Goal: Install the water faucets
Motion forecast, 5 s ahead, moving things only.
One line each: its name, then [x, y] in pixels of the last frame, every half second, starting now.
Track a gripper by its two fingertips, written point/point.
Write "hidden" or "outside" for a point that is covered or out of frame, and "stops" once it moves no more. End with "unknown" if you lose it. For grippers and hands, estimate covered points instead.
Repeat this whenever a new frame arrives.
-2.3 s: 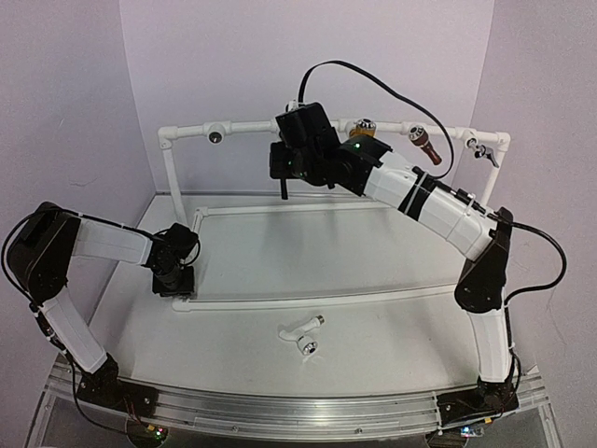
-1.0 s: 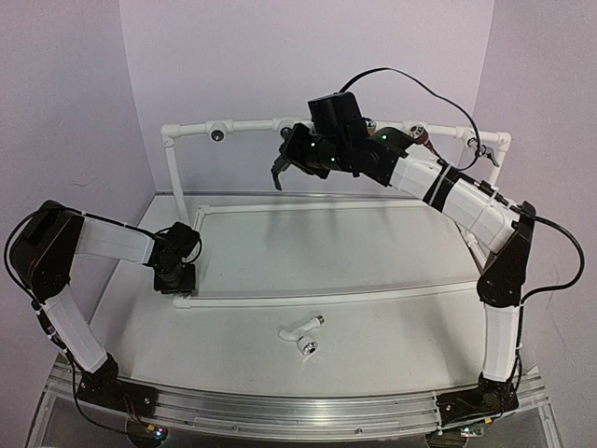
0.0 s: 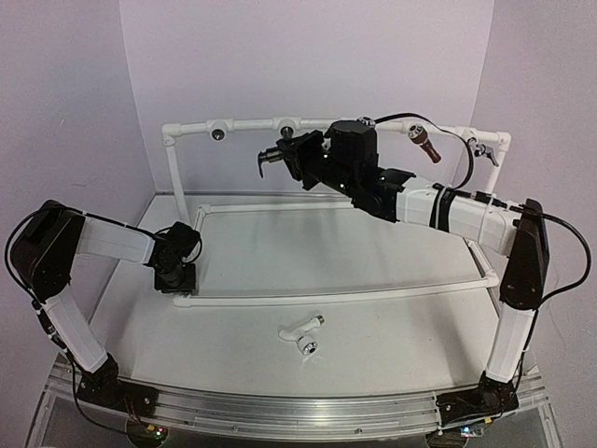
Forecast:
dark metal lever faucet: [279, 153] [277, 149] [276, 148] [275, 152] [272, 240] [271, 273] stops
robot's left gripper: [180, 290]/[191, 290] [180, 290]/[191, 290] [180, 289]/[191, 289] [180, 289]/[191, 289] [180, 289]/[191, 289] [180, 288]/[191, 288] [176, 297]/[187, 297] [172, 294]/[181, 294] [176, 302]/[185, 302] [177, 290]/[209, 289] [172, 272]/[204, 268]
robot's right gripper: [278, 140]/[281, 148] [278, 138]/[279, 147] [276, 132]/[273, 140] [304, 127]/[300, 146] [301, 136]/[308, 172] [284, 225]/[317, 230] [283, 276]/[314, 259] [271, 285]/[294, 271] [273, 284]/[300, 271] [268, 291]/[294, 278] [270, 285]/[283, 278]

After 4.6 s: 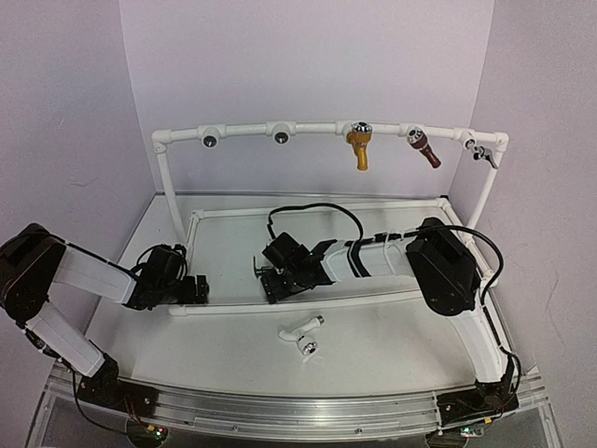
dark metal lever faucet: [271, 273] [271, 273] [246, 221] [226, 180] [223, 174] [220, 175] [227, 195] [230, 206] [233, 217] [234, 222] [234, 225]
robot's left gripper: [177, 288]/[209, 287] [167, 266]/[198, 260] [190, 204]/[215, 189] [208, 194]/[223, 179] [206, 179]/[219, 162] [206, 170]/[209, 167] [213, 189]/[216, 188] [219, 203]/[220, 205] [223, 202]/[223, 205] [224, 210]/[225, 212] [224, 210]/[225, 213]
robot's right gripper: [267, 290]/[293, 278] [269, 282]/[276, 278] [259, 260]/[265, 257] [226, 176]/[233, 175] [224, 185]/[231, 184] [221, 188]/[228, 186] [223, 237]/[253, 206] [242, 217]/[258, 181] [228, 234]/[233, 206] [226, 235]/[227, 218] [223, 236]/[223, 225]

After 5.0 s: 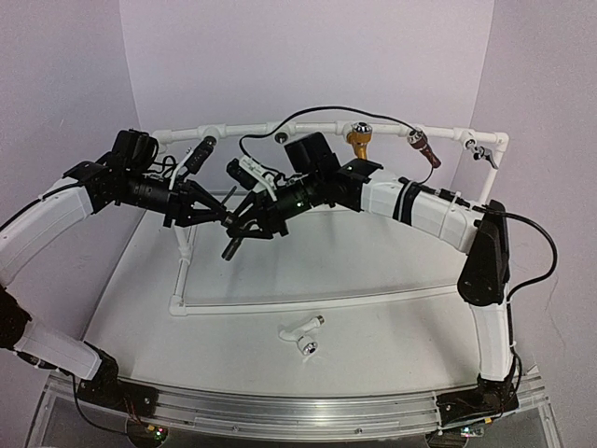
dark metal lever faucet: [234, 225] [237, 227] [285, 194] [279, 172] [272, 192] [274, 191] [275, 183] [274, 175] [274, 167] [274, 159] [273, 153]
robot's left gripper: [225, 210]/[225, 213] [215, 194]/[221, 206] [178, 197]/[195, 193] [152, 247]/[177, 231] [152, 272]/[176, 256] [162, 280]/[183, 262] [171, 290]/[189, 280] [176, 281]/[184, 277] stops
robot's right gripper: [223, 237]/[223, 226] [233, 239]/[234, 231] [275, 200]/[279, 187] [278, 175]/[278, 162] [268, 195]/[265, 184] [266, 191]/[263, 182] [265, 179]/[263, 170] [268, 167]/[266, 158] [264, 165]/[263, 156] [268, 154]/[267, 145] [265, 151]/[264, 141]

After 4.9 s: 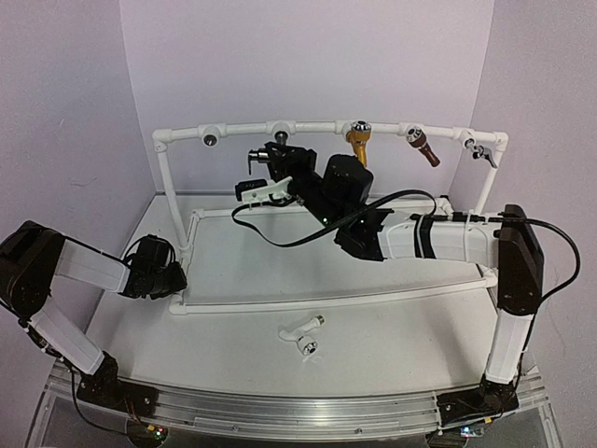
dark metal lever faucet: [273, 154] [273, 150] [273, 146] [275, 140] [277, 135] [280, 133] [285, 133] [288, 133] [291, 133] [294, 134] [296, 136]
robot's left gripper: [176, 281]/[184, 278] [176, 281]/[184, 278] [176, 281]/[184, 277] [176, 281]/[184, 277] [177, 277]/[185, 274] [177, 277]/[185, 273] [179, 278]/[186, 274] [180, 272]/[187, 267] stops
robot's right gripper: [265, 152]/[264, 143] [264, 149]/[264, 138] [264, 146]/[265, 135] [266, 139]/[270, 128] [268, 131]/[275, 121] [273, 125]/[283, 118] [275, 130]/[287, 126] [274, 129]/[286, 127] [280, 127]/[292, 128] [288, 126]/[298, 133] [293, 127]/[299, 137]

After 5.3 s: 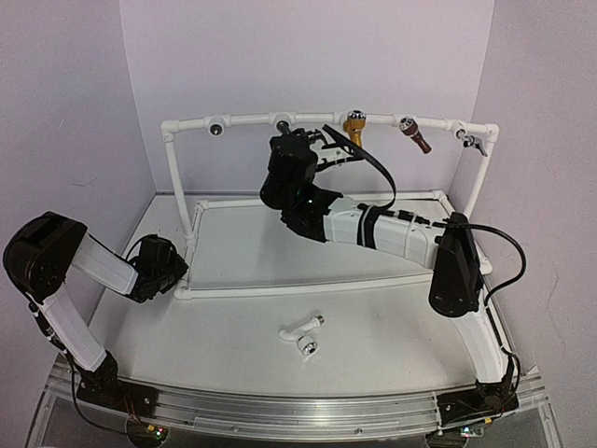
dark metal lever faucet: [298, 137] [298, 136] [286, 168] [269, 225] [270, 198] [276, 150] [276, 150] [275, 147] [274, 144] [272, 142] [272, 139]
robot's left gripper: [180, 268]/[183, 265] [181, 267]/[182, 265] [181, 267]/[181, 266] [178, 274]/[178, 274] stops
robot's right gripper: [296, 129]/[299, 139] [295, 128]/[297, 139] [277, 157]/[288, 162] [264, 227]/[265, 217] [258, 203]/[253, 195] [269, 152]/[266, 144] [269, 148]/[265, 140] [269, 145]/[266, 136] [269, 142]/[265, 133] [268, 141]/[266, 131] [263, 138]/[265, 128]

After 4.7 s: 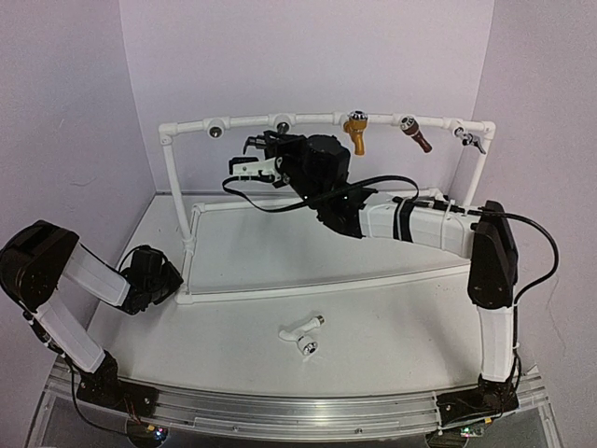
dark metal lever faucet: [271, 142] [273, 138] [277, 134] [286, 130] [292, 129] [294, 150] [287, 178] [256, 221] [229, 242] [219, 234] [212, 239]
robot's left gripper: [179, 278]/[179, 278] [179, 278]/[179, 278] [179, 278]/[179, 278] [179, 278]/[179, 278] [179, 278]/[179, 278] [179, 278]/[179, 278] [169, 285]/[180, 277] [185, 256]/[193, 250] [204, 266]/[201, 262] [207, 262]/[205, 258] [205, 258]/[204, 257]
robot's right gripper: [264, 140]/[264, 130] [263, 137]/[267, 127] [266, 132]/[273, 122] [274, 119]/[285, 113] [281, 115]/[293, 111] [279, 126]/[291, 123] [294, 182]/[304, 175] [239, 238]/[246, 235] [215, 236]/[221, 236] [205, 241]/[210, 240] [199, 243]/[207, 242]

